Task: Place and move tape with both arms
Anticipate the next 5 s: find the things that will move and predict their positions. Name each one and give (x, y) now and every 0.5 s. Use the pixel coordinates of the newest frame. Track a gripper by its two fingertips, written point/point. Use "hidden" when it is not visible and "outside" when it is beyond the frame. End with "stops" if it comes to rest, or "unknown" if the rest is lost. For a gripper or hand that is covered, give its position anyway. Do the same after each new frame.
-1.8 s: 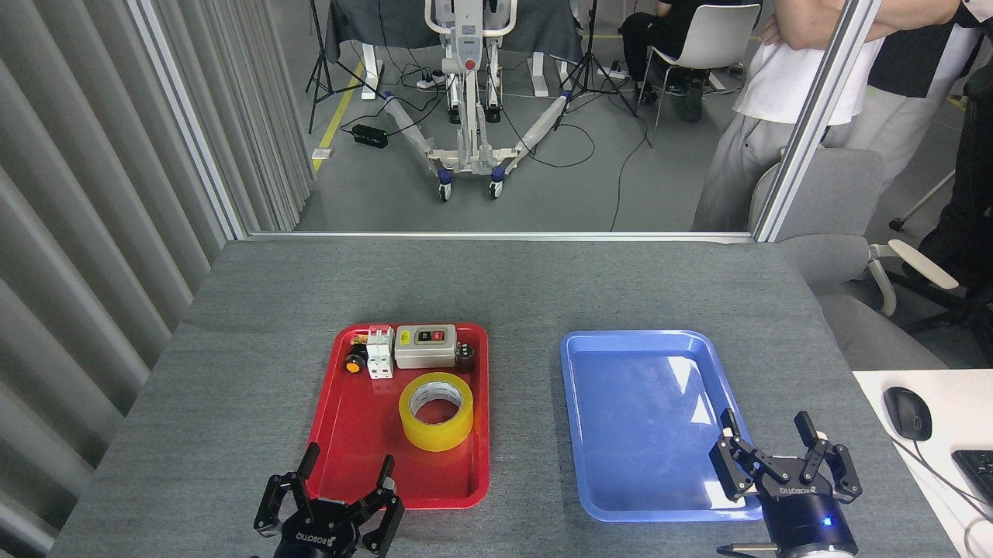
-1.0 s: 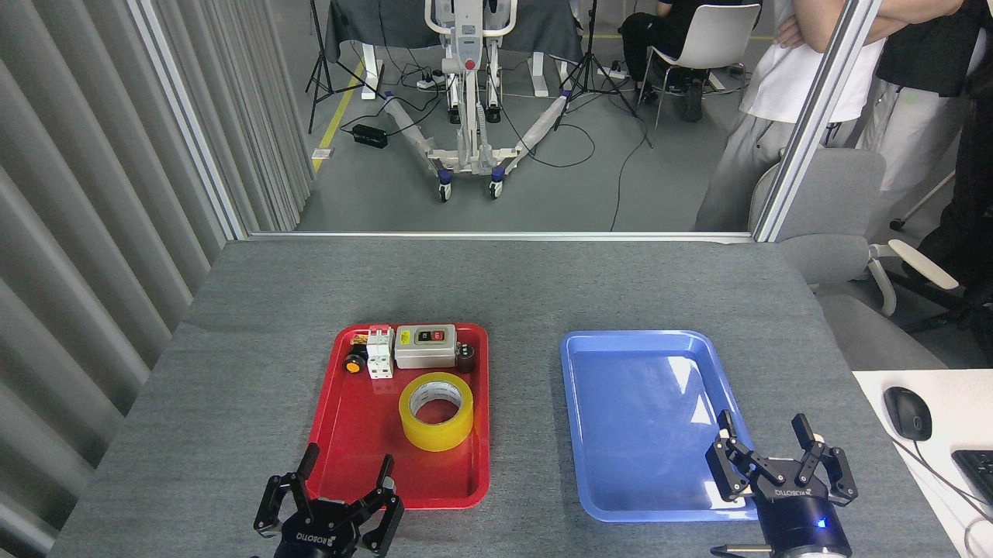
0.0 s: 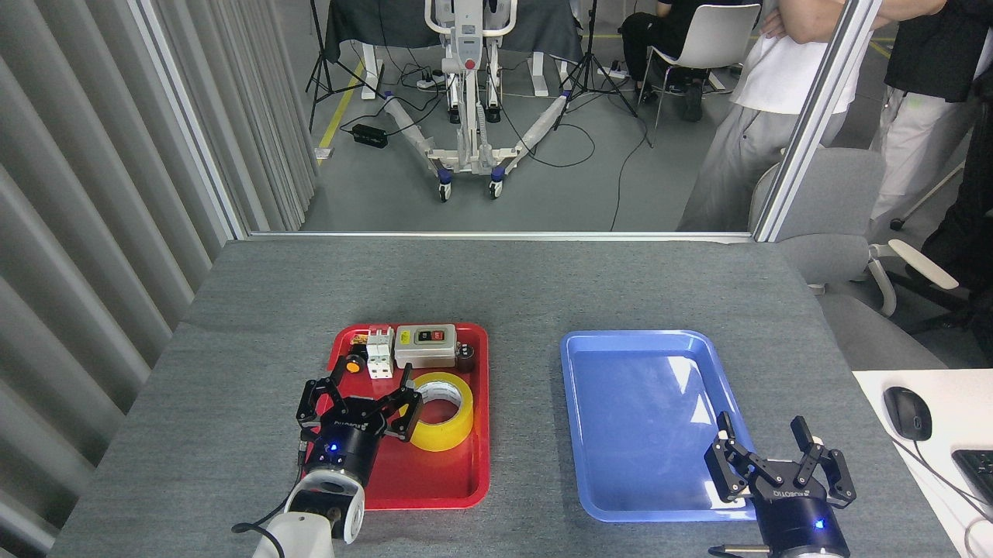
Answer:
robot's left gripper: (345, 352)/(406, 358) (366, 335)/(424, 339) (367, 364)/(421, 366) (359, 367)/(413, 371) (383, 379)/(435, 384) (385, 386)/(437, 392) (387, 398)/(438, 404) (399, 393)/(439, 399) (398, 398)/(429, 403) (402, 398)/(424, 402) (404, 395)/(420, 399)
robot's right gripper: (793, 418)/(724, 414) (792, 418)/(722, 416) (792, 421)/(721, 418) (788, 422)/(718, 420) (789, 427)/(718, 425) (787, 431)/(715, 431) (775, 428)/(704, 431) (768, 426)/(698, 428) (746, 408)/(677, 409) (746, 410)/(676, 412) (745, 417)/(676, 418)

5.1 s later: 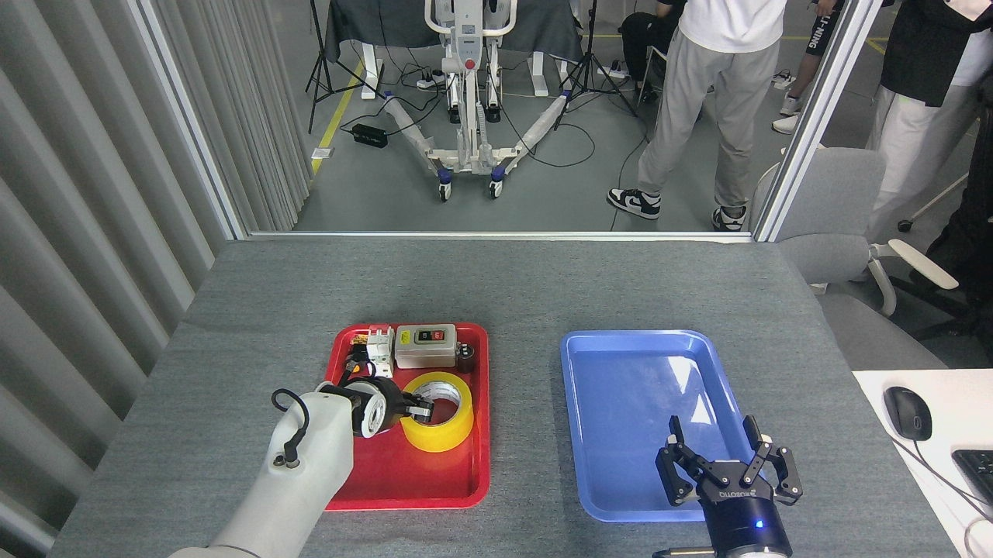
yellow tape roll: (436, 412) (426, 373) (431, 382) (445, 413) (461, 458) (463, 471) (459, 473) (452, 469) (444, 464) (436, 460) (434, 461)
robot's left gripper: (403, 394)/(419, 398) (389, 363)/(400, 363) (400, 363)/(405, 356) (425, 420)/(428, 416) (458, 460)/(459, 458) (459, 466)/(460, 463) (455, 469)/(456, 466) (447, 467)/(448, 464) (438, 462)/(439, 459) (432, 458)/(433, 454) (427, 458)/(428, 455)
robot's right gripper: (745, 417)/(676, 418) (748, 417)/(679, 419) (774, 407)/(703, 404) (745, 356)/(688, 358) (690, 386)/(666, 401) (593, 504)/(580, 534) (546, 483)/(530, 536) (487, 467)/(465, 528) (454, 470)/(438, 508) (447, 472)/(436, 498) (443, 481)/(437, 496)

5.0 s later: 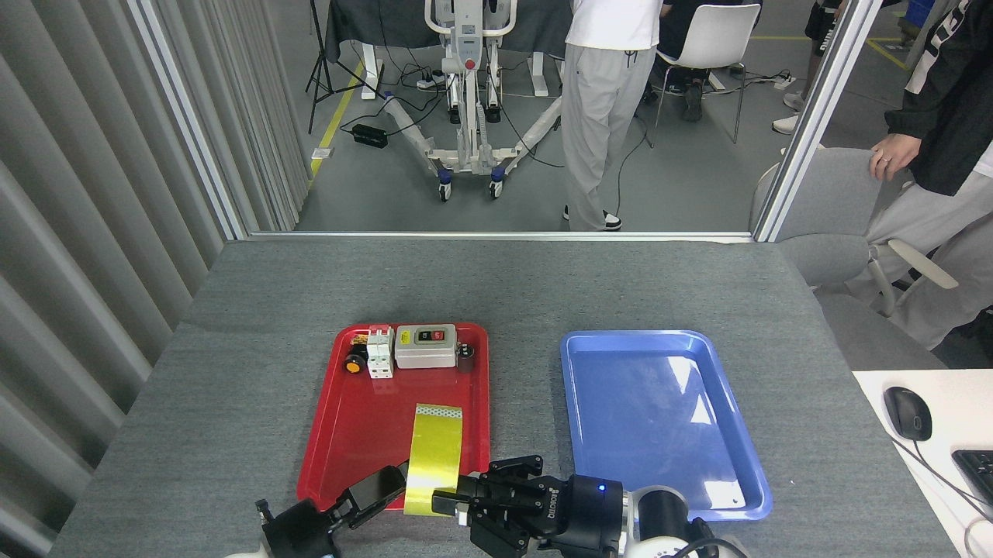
yellow tape roll: (433, 460) (442, 470) (441, 467) (507, 429) (605, 392) (666, 379) (679, 385) (663, 393) (654, 398) (659, 413) (661, 418)
robot's left gripper: (428, 458)/(429, 454) (410, 467)/(413, 454) (405, 467)/(408, 453) (386, 461)/(392, 443) (321, 413)/(341, 391) (270, 385)/(320, 380) (273, 389)/(328, 387) (285, 397)/(338, 399) stops
robot's right gripper: (444, 480)/(437, 496) (440, 488)/(435, 499) (435, 492)/(432, 498) (521, 435)/(519, 437) (605, 369)/(602, 370) (649, 383)/(646, 383) (659, 378)/(655, 377) (643, 386)/(633, 384) (637, 395)/(620, 392) (645, 398)/(619, 393) (654, 375)/(608, 368)

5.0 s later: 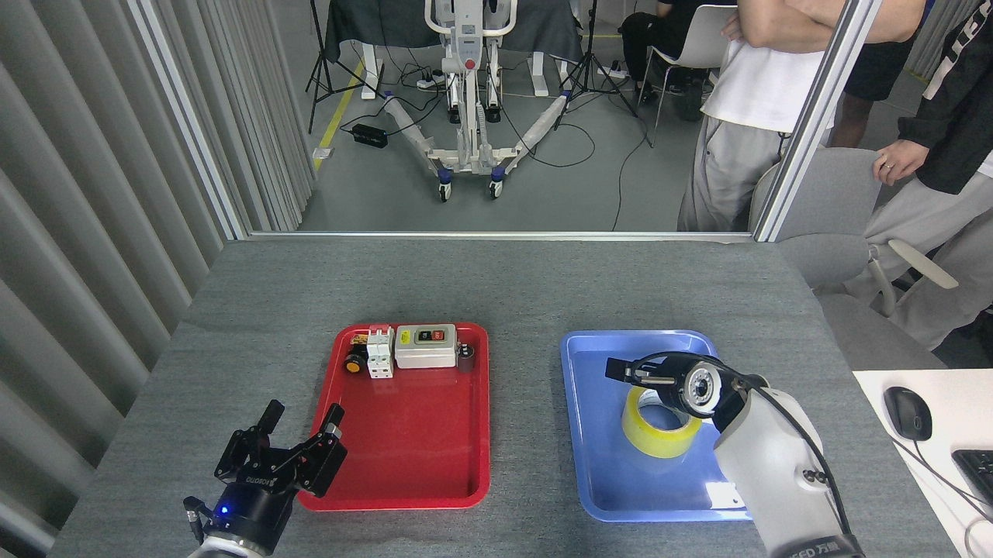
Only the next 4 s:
robot's right gripper: (657, 374)/(610, 366) (738, 324)/(679, 327) (828, 345)/(756, 350) (881, 405)/(804, 405) (851, 430)/(777, 432) (824, 432)/(753, 429) stops

